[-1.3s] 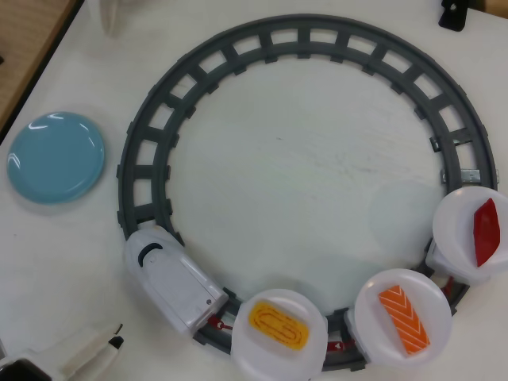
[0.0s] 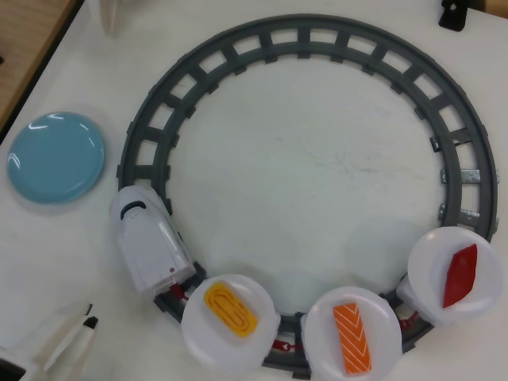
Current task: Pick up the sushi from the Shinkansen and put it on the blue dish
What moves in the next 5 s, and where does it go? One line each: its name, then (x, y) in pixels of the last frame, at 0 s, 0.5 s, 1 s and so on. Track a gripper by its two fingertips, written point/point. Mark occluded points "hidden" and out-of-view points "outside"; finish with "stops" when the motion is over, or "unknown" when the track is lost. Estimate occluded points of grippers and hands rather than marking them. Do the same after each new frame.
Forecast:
orange salmon sushi: (352, 338) (330, 341) (309, 342) (286, 340) (264, 337) (244, 330) (223, 322) (205, 310) (189, 297) (175, 285) (166, 259)
yellow egg sushi: (230, 309) (213, 300) (198, 289) (184, 276) (170, 262) (159, 247) (150, 232) (144, 215) (139, 197) (136, 180) (135, 164)
red tuna sushi: (460, 275) (446, 292) (431, 305) (412, 316) (393, 327) (372, 334) (351, 340) (328, 342) (306, 342) (283, 341) (263, 337)
white toy Shinkansen locomotive: (152, 241) (145, 223) (141, 207) (138, 190) (135, 172) (136, 156) (140, 140) (146, 126) (152, 111) (160, 98) (170, 86)
train car with white plate: (230, 322) (213, 314) (197, 303) (182, 290) (168, 275) (157, 260) (148, 244) (140, 227) (134, 210) (131, 193) (130, 177)
train car with white plate: (352, 335) (331, 338) (310, 340) (289, 338) (268, 335) (249, 329) (229, 321) (212, 312) (196, 301) (181, 288) (167, 275)
train car with white plate: (454, 276) (441, 290) (426, 304) (408, 314) (390, 323) (371, 330) (350, 336) (329, 338) (307, 339) (286, 338) (266, 335)
white robot gripper: (91, 304)/(94, 319) (104, 293)/(106, 310) (121, 291)/(124, 311) (161, 297)/(161, 319) (194, 300)/(196, 320) (181, 283)/(194, 304) (137, 260)/(162, 286) (139, 266)/(169, 297) (151, 273)/(181, 303) (156, 271)/(181, 294) (155, 251)/(177, 269)

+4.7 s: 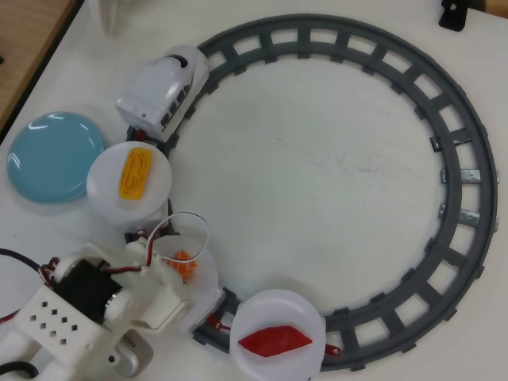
orange salmon sushi: (170, 280) (163, 246) (85, 204) (36, 175) (37, 158) (43, 157) (51, 150) (52, 141) stops
yellow egg sushi: (135, 173) (136, 157) (138, 141) (142, 125) (147, 109) (153, 95) (161, 81) (171, 68) (182, 56) (194, 45) (208, 36)
red tuna sushi: (275, 341) (255, 335) (235, 327) (216, 318) (198, 308) (182, 295) (168, 281) (155, 266) (144, 249) (136, 231) (131, 213)
white toy Shinkansen locomotive: (164, 93) (174, 82) (185, 71) (198, 61) (212, 52) (226, 44) (241, 36) (257, 30) (273, 26) (290, 23) (307, 22)
train car with white plate: (129, 187) (130, 170) (132, 154) (136, 138) (142, 123) (150, 108) (159, 94) (169, 81) (180, 70) (192, 59) (206, 49)
train car with white plate: (175, 283) (163, 269) (152, 254) (144, 238) (137, 221) (133, 204) (130, 187) (130, 169) (131, 153) (136, 137) (143, 122)
train car with white plate: (278, 337) (259, 333) (239, 326) (222, 317) (205, 308) (189, 297) (175, 284) (162, 269) (152, 254) (143, 237) (138, 220)
white robot gripper: (158, 271)/(182, 290) (153, 237)/(174, 255) (76, 196)/(95, 212) (27, 167)/(46, 183) (29, 150)/(47, 165) (35, 149)/(52, 163) (39, 140)/(61, 161) (14, 106)/(39, 128) outside (33, 201)/(40, 218) (45, 226)/(51, 242)

